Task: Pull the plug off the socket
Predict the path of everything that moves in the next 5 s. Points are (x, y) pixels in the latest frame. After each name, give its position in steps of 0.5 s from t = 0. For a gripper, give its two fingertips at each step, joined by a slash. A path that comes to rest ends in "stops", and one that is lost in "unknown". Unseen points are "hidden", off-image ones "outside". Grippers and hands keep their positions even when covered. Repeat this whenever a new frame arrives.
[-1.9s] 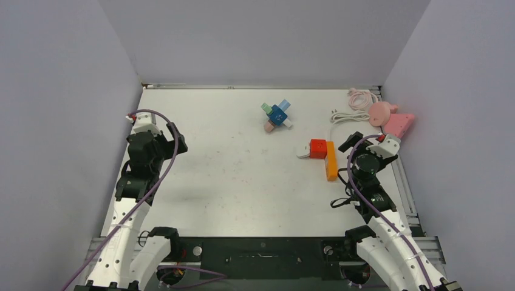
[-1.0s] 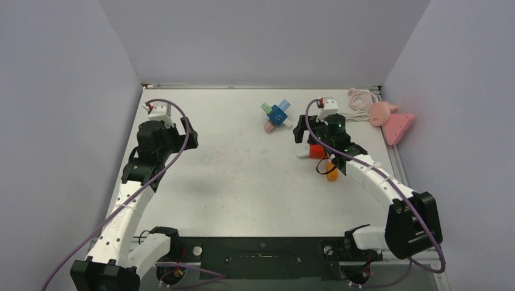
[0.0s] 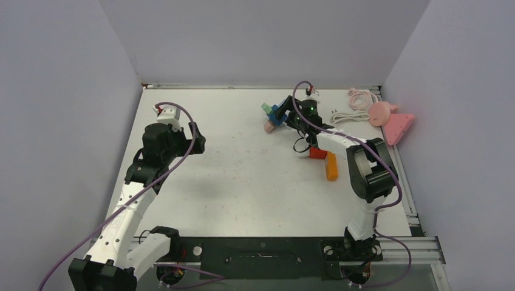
blue cube socket: (278, 116) (278, 116) (278, 116) (275, 115) (274, 115) (274, 125) (274, 144) (275, 159) stops
green plug: (266, 109) (266, 109) (266, 108) (265, 107) (264, 107) (263, 120) (262, 143) (263, 162) stops
robot's left gripper: (182, 140)/(205, 138) (183, 140)/(205, 139) (184, 140)/(206, 139) (184, 140)/(206, 139) (184, 140)/(206, 139) (184, 140)/(207, 139) (217, 147)/(236, 155) (246, 159)/(261, 164) (254, 162)/(266, 166) (257, 164)/(265, 167) (259, 168)/(267, 170)
robot's right gripper: (274, 112)/(289, 118) (276, 112)/(288, 120) (276, 107)/(286, 115) (275, 106)/(285, 114) (274, 106)/(283, 112) (272, 110)/(281, 115) (272, 137)/(283, 137) (272, 153)/(282, 151) stops

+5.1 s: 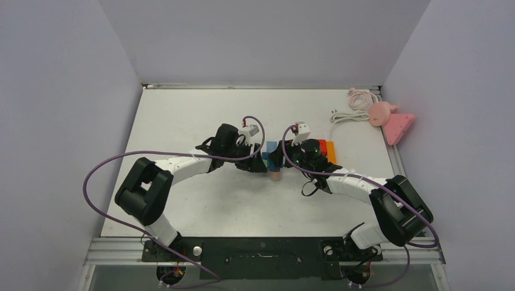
robot's left gripper: (259, 168)/(267, 171) (259, 168)/(266, 170) (259, 168)/(263, 169) (259, 168)/(264, 169) (258, 166)/(263, 167) (257, 167)/(261, 168) (260, 165)/(264, 166) (258, 165)/(262, 166) (256, 165)/(260, 166) stops

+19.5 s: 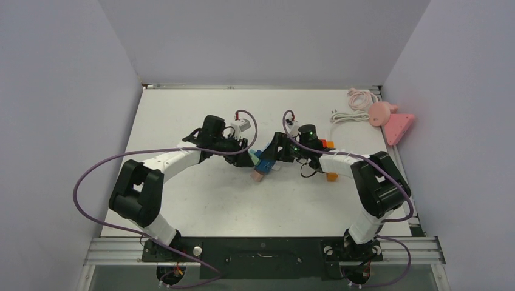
blue cube socket: (265, 162) (269, 160) (274, 161) stops
green plug: (253, 158) (257, 156) (261, 164) (264, 164) (265, 164) (265, 164) (265, 163) (264, 161) (260, 159) (251, 155) (216, 142)
robot's left gripper: (251, 162)/(254, 165) (248, 158)/(259, 165) (247, 150)/(257, 149) (260, 165)/(267, 159) (263, 166)/(266, 163) (264, 165)/(266, 163) (265, 166)/(266, 165) (264, 162)/(265, 161) (261, 163)/(263, 161) (252, 157)/(253, 156) (198, 134)/(200, 132)
robot's right gripper: (260, 156)/(270, 157) (261, 155)/(269, 156) (272, 159)/(284, 156) (277, 159)/(290, 156) (274, 161)/(287, 158) stops

